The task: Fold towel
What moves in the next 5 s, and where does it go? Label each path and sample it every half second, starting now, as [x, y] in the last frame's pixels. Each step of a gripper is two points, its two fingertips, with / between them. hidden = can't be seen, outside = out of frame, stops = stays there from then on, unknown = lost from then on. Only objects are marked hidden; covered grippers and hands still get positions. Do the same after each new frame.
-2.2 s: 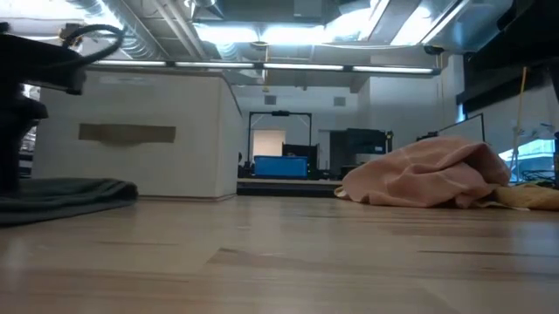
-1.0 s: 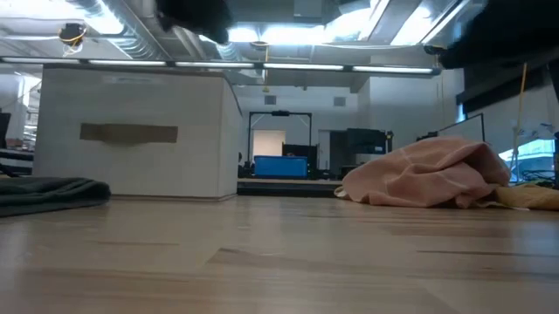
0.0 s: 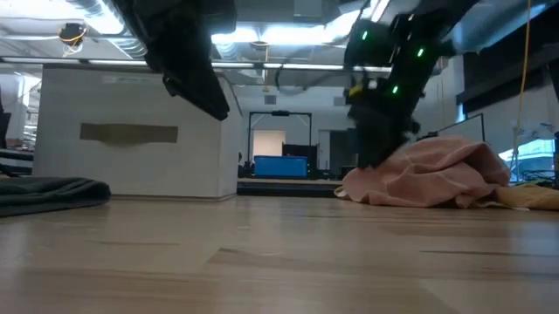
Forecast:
pink checked towel: [426, 174] [425, 176] [435, 181] [453, 189] [454, 194] [457, 188] [454, 156] [400, 118] [400, 117] [391, 114] [374, 107]
yellow towel: [454, 192] [454, 192] [444, 192] [428, 191] stops
robot's left gripper: [225, 118]/[226, 113] [224, 118]/[225, 113] [225, 118]/[226, 112] [226, 117]/[227, 112] [230, 115]/[231, 109] [230, 115]/[232, 109] [266, 52]/[266, 40] outside [338, 17]/outside [364, 15]/[365, 8] [292, 57]/[292, 56]
robot's right gripper: [361, 170]/[374, 168] [368, 205]/[375, 202] [348, 194]/[348, 194] [553, 205]/[519, 206] outside outside/[528, 223] [454, 49]/[450, 50] outside outside outside [518, 30]/[481, 38]

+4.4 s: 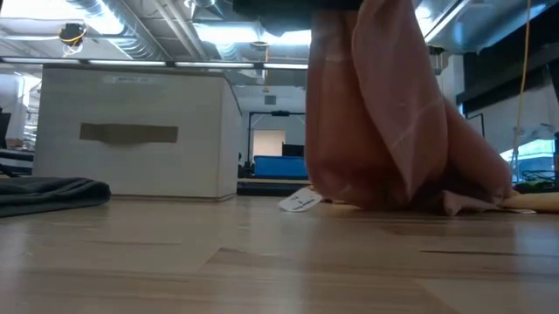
pink checked towel: [395, 115] [377, 108] [359, 101] [347, 114] [342, 122] [348, 126] [349, 143] [328, 174] [314, 192] stops
robot's left gripper: [366, 13]/outside [289, 78]/[288, 78] outside outside outside outside [237, 49]/[237, 49] [161, 131]/[141, 123] [107, 71]/[32, 56] [132, 153]/[86, 180] [119, 172]/[73, 200]
robot's right gripper: outside [478, 1]/[449, 16] [510, 147]/[495, 135] [387, 124]/[375, 118] [343, 250]/[347, 238] [419, 132]/[418, 132] outside outside outside [555, 116]/[553, 116] [551, 113]/[548, 114]

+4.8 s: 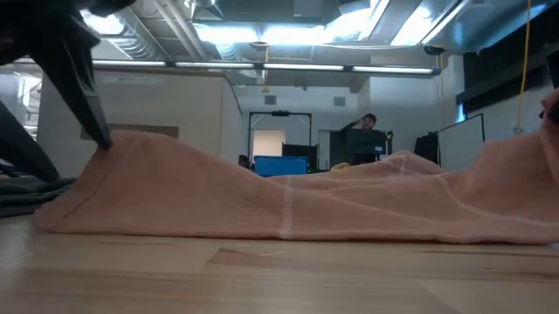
pink checked towel: [314, 192] [311, 193] [308, 195] [321, 170] [359, 108] [349, 83] [320, 78] [310, 74] [293, 82] [287, 100] [293, 122]
robot's left gripper: [108, 151]/[57, 181] [105, 191]/[52, 220] [130, 212]/[85, 243] [128, 195]/[124, 199] outside outside outside outside outside outside outside
robot's right gripper: [556, 115]/[553, 116] [550, 113]/[547, 114] [548, 112]/[545, 113] [545, 111]/[543, 111] outside outside outside outside outside outside outside

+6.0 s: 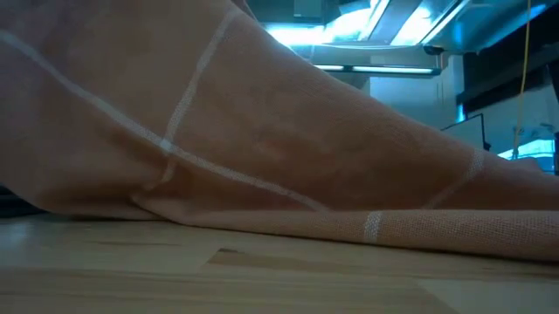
pink checked towel: [236, 140] [236, 140] [237, 139] [271, 119] [301, 90] [280, 89] [281, 92] [273, 92] [281, 97] [279, 126] [279, 135]
robot's right gripper: outside outside outside [551, 22]/[549, 23] outside outside outside outside outside outside outside

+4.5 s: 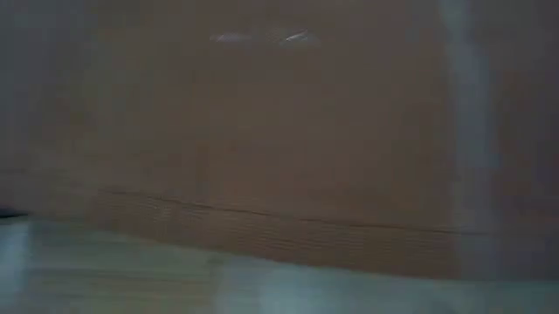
pink checked towel: [279, 126] [279, 135] [287, 140] [294, 144] [301, 148] [303, 162] [305, 176] [303, 188] [297, 204] [290, 223] [284, 231]
robot's left gripper: outside outside outside outside [202, 1]/[202, 1] outside [114, 80]/[114, 80] [83, 3]/[82, 2] [123, 183]/[123, 183] outside outside
robot's right gripper: outside outside outside outside [425, 31]/[425, 31] [441, 53]/[441, 53] [515, 82]/[514, 82] outside/[557, 66] outside outside outside

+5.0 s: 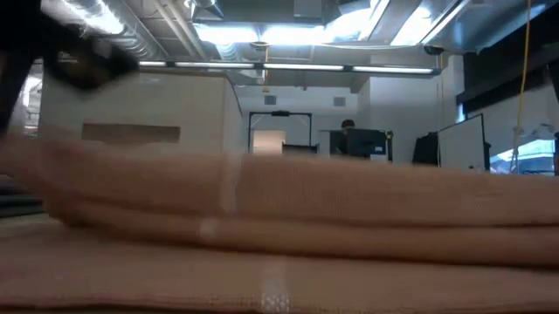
pink checked towel: [284, 231] [303, 198] [313, 177] [311, 172] [304, 174] [299, 183] [301, 193] [296, 201] [287, 213] [284, 233] [284, 242]
robot's left gripper: outside outside outside [224, 11]/[224, 11] outside outside [170, 24]/[170, 24] [113, 76]/[113, 76] [7, 127]/[7, 127] outside outside
robot's right gripper: outside outside outside [438, 6]/[438, 6] [441, 29]/[442, 29] [448, 43]/[448, 43] [512, 78]/[512, 79] outside outside outside outside

